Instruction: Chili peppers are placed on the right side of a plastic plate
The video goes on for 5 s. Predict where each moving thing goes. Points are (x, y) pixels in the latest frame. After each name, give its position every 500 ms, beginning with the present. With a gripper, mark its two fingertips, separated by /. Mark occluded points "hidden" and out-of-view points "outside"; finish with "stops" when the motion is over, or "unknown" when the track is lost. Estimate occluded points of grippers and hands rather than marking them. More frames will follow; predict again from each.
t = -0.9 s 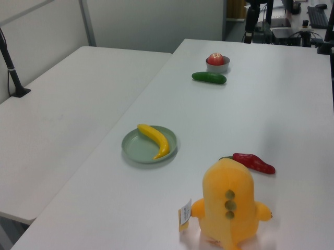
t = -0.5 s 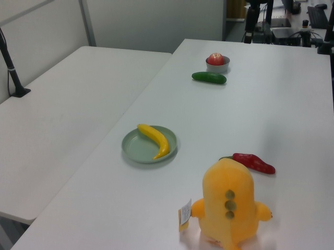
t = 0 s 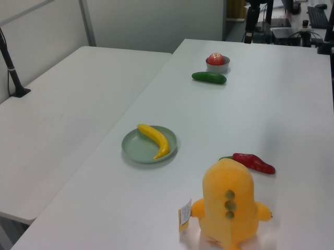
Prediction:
red chili pepper: (252, 162) (252, 162) (252, 162) (252, 162) (251, 162) (244, 152) (203, 113) (176, 107) (169, 117) (166, 122) (166, 122)
gripper: (250, 34)/(247, 43) (254, 48)/(253, 57) (261, 89)/(265, 101) (261, 128)/(262, 144) (257, 150)/(255, 166) (254, 156)/(253, 162) (209, 110)/(205, 114) (178, 112)/(173, 114) (174, 120)/(169, 123) (177, 114)/(166, 121) (190, 79)/(178, 86)

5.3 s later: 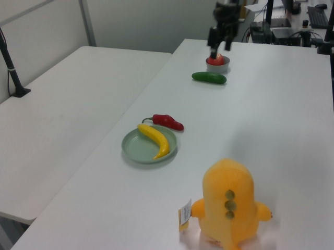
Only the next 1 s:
gripper: (227, 51)/(214, 58) (260, 39)/(246, 48) (250, 38)/(242, 47)

